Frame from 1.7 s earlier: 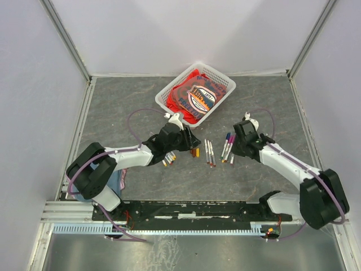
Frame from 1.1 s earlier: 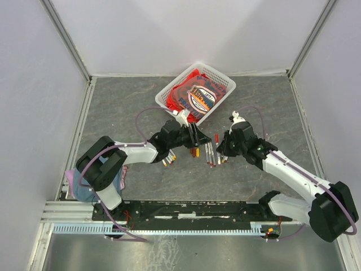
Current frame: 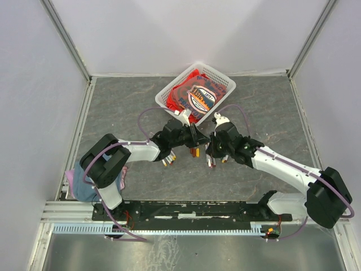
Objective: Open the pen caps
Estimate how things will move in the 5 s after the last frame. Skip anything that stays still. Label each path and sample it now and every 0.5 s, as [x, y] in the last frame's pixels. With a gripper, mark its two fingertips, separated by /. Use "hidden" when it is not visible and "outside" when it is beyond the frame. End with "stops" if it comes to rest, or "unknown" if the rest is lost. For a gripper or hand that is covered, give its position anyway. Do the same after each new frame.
robot's left gripper: [209, 141]/[210, 141] [213, 139]/[213, 139] [211, 137]/[212, 137] [210, 129]/[211, 129] [196, 121]/[197, 120] [191, 137]/[192, 137] [188, 146]/[189, 146] [187, 147]/[190, 147] [187, 147]/[191, 147] [187, 142]/[192, 142] [187, 141]/[193, 140]
robot's right gripper: [207, 151]/[207, 151] [204, 148]/[208, 147] [205, 146]/[205, 146] [208, 140]/[208, 140] [213, 148]/[213, 148] [215, 150]/[215, 150] [215, 149]/[216, 149] [214, 151]/[217, 150] [219, 145]/[223, 145] [230, 145]/[234, 145] [230, 148]/[234, 149]

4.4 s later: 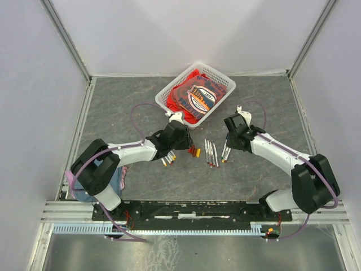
white marker with magenta tip: [230, 148] [230, 149] [231, 149] [227, 150] [220, 153] [213, 154] [212, 153] [212, 152] [210, 151] [211, 151] [211, 148]
robot's left gripper: [186, 142]/[192, 142] [187, 141]/[193, 140] [187, 140]/[193, 140] [188, 141]/[195, 141] [200, 141]/[207, 141] [207, 140]/[213, 139] [208, 139]/[211, 138] [210, 139]/[210, 139] [209, 137]/[209, 137] [209, 135]/[209, 135] [210, 131]/[210, 131]
robot's right gripper: [229, 144]/[234, 145] [230, 148]/[234, 148] [229, 150]/[233, 151] [232, 152]/[232, 152] [227, 150]/[227, 150] [213, 154]/[213, 154] [208, 153]/[208, 153] [206, 152]/[206, 152] [204, 148]/[206, 148] [205, 147]/[205, 147] [209, 143]/[209, 143]

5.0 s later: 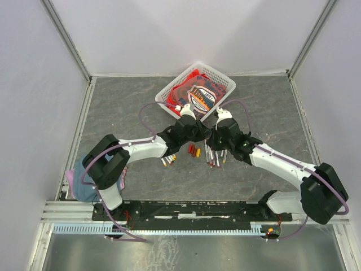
white marker with magenta tip: [212, 148] [212, 155] [214, 154] stops
robot's left gripper: [210, 131]/[210, 131] [190, 121]/[190, 121] [193, 135]/[193, 135] [187, 144]/[187, 144] [186, 145]/[189, 145] [186, 145]/[189, 145] [186, 146]/[189, 145] [187, 142]/[191, 141] stops
robot's right gripper: [209, 143]/[209, 143] [209, 153]/[209, 153] [215, 152]/[215, 152] [215, 152]/[215, 152] [214, 152]/[215, 152] [213, 152]/[215, 152] [215, 148]/[217, 148] [227, 146]/[230, 146] [227, 150]/[230, 151] [226, 149]/[229, 150] [225, 148]/[227, 148]

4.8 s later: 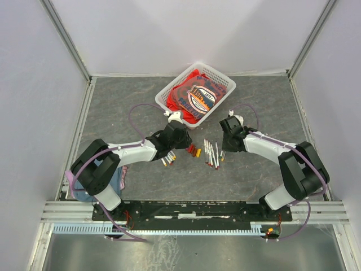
white marker with purple tip and yellow end: [226, 147] [226, 147] [227, 148] [221, 145] [215, 150] [210, 151] [209, 151] [205, 151] [206, 151] [207, 151] [209, 152]
robot's left gripper: [188, 141]/[191, 141] [188, 141]/[192, 141] [190, 141]/[195, 141] [203, 141]/[208, 141] [208, 139]/[212, 138] [207, 139]/[211, 138] [209, 137]/[209, 137] [208, 138]/[208, 138] [208, 137]/[208, 137] [207, 134]/[207, 134] [204, 132]/[204, 132]
robot's right gripper: [225, 149]/[228, 149] [225, 148]/[227, 148] [228, 150]/[228, 150] [221, 146]/[221, 146] [211, 149]/[211, 149] [207, 150]/[207, 150] [205, 150]/[205, 150] [203, 149]/[206, 149] [202, 148]/[202, 148] [206, 146]/[206, 146] [203, 148]/[203, 148]

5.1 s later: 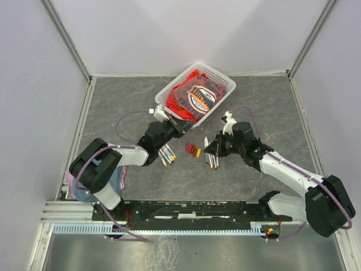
white marker with purple tip and yellow end: [209, 152] [215, 151] [217, 152] [218, 152] [217, 153] [219, 153] [220, 149] [221, 144] hidden hidden hidden
robot's left gripper: [195, 123]/[195, 123] [196, 128]/[196, 128] [188, 141]/[188, 141] [185, 142]/[187, 142] [184, 144]/[187, 144] [184, 144]/[187, 144] [184, 144]/[187, 144] [184, 144]/[188, 144] [184, 144]/[188, 143] [184, 142]/[188, 142] [186, 139]/[191, 138]
robot's right gripper: [205, 151]/[205, 151] [213, 149]/[213, 149] [215, 150]/[215, 150] [215, 152]/[216, 151] [214, 152]/[216, 152] [214, 152]/[216, 152] [220, 147]/[223, 147] [223, 147]/[225, 147] stops

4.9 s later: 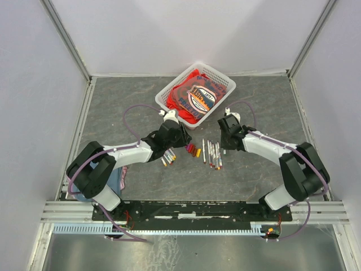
white marker with blue tip: [225, 142] [214, 138] [206, 143] [201, 145] [200, 146] [200, 146] [200, 147] [202, 147] [209, 150] [217, 151] [222, 151]
blue pen cap: hidden [213, 128] [203, 133] [198, 135] [196, 135] [197, 135] [197, 135] hidden hidden hidden hidden
robot's left gripper: [185, 139]/[191, 138] [193, 138]/[199, 137] [198, 136]/[203, 134] [199, 132]/[203, 131] [200, 133]/[201, 132] [201, 132]/[201, 132] [202, 133]/[203, 133] [203, 132]/[204, 132] [197, 125]/[198, 124] [189, 122]/[190, 122] [189, 146]/[191, 146]
robot's right gripper: [225, 146]/[225, 146] [215, 144]/[215, 144] [206, 149]/[206, 149] [201, 150]/[201, 150] [201, 151]/[201, 151] [200, 151]/[200, 151] [197, 149]/[200, 148] [197, 148]/[197, 148] [203, 147]/[203, 147] [214, 148]/[214, 148] [222, 152]/[222, 152]

